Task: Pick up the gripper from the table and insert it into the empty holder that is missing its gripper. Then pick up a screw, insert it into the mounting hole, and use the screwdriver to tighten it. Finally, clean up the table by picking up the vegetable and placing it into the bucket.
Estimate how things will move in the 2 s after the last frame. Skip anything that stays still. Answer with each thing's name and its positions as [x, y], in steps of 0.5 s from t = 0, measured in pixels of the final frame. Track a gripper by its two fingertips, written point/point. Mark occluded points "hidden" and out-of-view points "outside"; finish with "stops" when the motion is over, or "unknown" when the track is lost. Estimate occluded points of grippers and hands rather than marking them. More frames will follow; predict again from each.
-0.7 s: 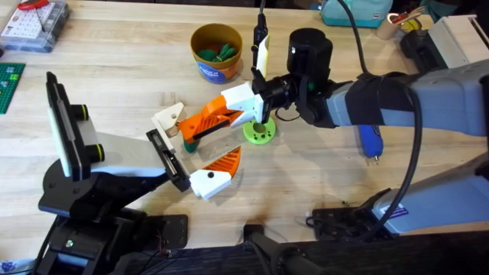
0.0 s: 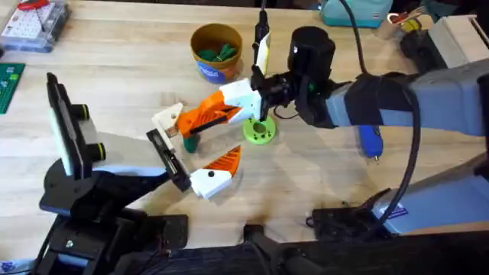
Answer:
orange gripper finger with black pad: [207, 122] [192, 117] [189, 114] stops
right gripper: [176, 121]/[186, 131] [172, 119]/[179, 126] [172, 116]/[178, 123] [173, 111]/[179, 123] [176, 100]/[181, 125]

